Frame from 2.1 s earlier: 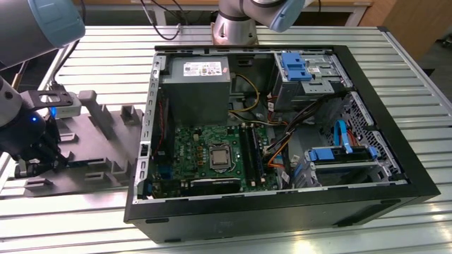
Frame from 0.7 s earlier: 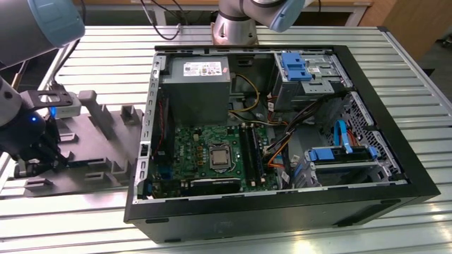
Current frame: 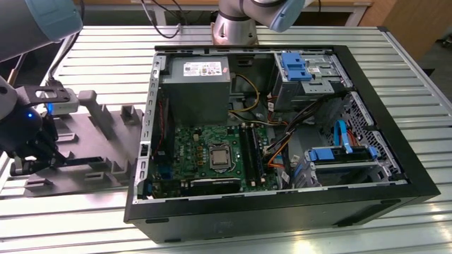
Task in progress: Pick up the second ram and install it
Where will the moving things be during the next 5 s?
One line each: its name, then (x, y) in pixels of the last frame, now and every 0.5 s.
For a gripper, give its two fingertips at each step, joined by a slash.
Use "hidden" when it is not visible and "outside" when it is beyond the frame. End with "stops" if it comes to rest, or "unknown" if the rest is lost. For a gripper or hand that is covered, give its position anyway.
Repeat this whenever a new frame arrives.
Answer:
RAM stick: (69, 162) (69, 162) (68, 162) (68, 162) (67, 161) (66, 160) (65, 159) (64, 158) stops
gripper: (61, 165)/(60, 165) (61, 165)/(60, 165) (60, 165)/(60, 165) (60, 165)/(60, 165) (59, 163)/(58, 164) (57, 162)/(57, 162) (56, 161)/(55, 161) (54, 160)/(54, 160) (53, 159)/(53, 160) stops

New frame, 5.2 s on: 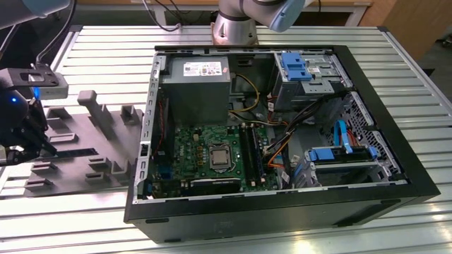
RAM stick: (61, 155) (61, 154) (60, 153) (60, 153) (59, 152) (58, 151) (57, 150) (56, 149) (55, 148) stops
gripper: (51, 157)/(51, 158) (50, 156)/(50, 157) (49, 156)/(49, 156) (49, 155)/(48, 156) (48, 154)/(47, 155) (47, 153)/(46, 154) (46, 152)/(45, 153) (45, 151)/(44, 152) (44, 151)/(43, 151) stops

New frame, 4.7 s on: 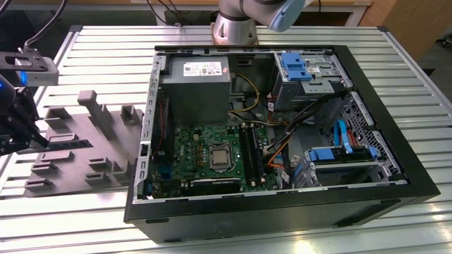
RAM stick: (54, 147) (53, 146) (52, 145) (52, 144) (50, 143) (50, 142) (49, 141) (48, 141) (47, 140) stops
gripper: (42, 149)/(42, 150) (41, 148)/(41, 149) (40, 147)/(40, 148) (39, 147)/(39, 147) (39, 146)/(38, 146) (38, 145)/(37, 145) (37, 144)/(36, 144) (36, 143)/(35, 143) (35, 141)/(34, 142) stops

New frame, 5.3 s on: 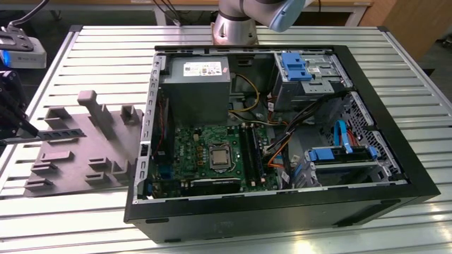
RAM stick: (44, 136) (43, 135) (42, 134) (41, 133) (40, 132) (38, 131) (37, 129) (36, 128) (35, 127) stops
gripper: (32, 139)/(31, 140) (31, 138)/(30, 138) (29, 137)/(29, 137) (28, 136)/(28, 136) (27, 134)/(26, 135) (25, 133)/(25, 134) (24, 132)/(24, 132) (23, 130)/(22, 131) (21, 129)/(21, 130) (20, 128)/(20, 128) (19, 126)/(18, 127)

